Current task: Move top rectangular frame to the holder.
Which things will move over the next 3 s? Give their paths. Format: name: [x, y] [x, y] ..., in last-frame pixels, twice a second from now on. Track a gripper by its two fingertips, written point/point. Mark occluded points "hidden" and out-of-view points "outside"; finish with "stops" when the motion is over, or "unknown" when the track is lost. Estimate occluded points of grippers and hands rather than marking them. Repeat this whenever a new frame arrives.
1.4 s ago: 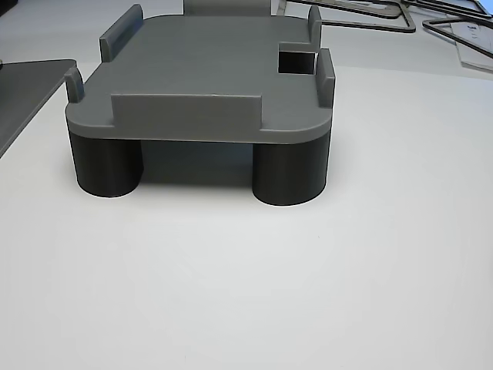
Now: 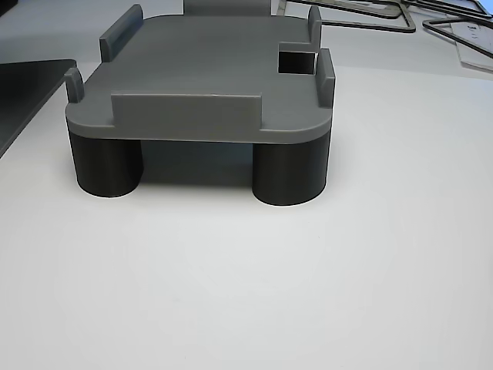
black rectangular frame with tape: hidden hidden [224, 16] [219, 23] [212, 32] [207, 42] [208, 59]
black robot gripper: outside outside [104, 50]/[122, 45] [98, 55]/[117, 51] [91, 62]/[111, 57] [85, 67]/[106, 62] outside

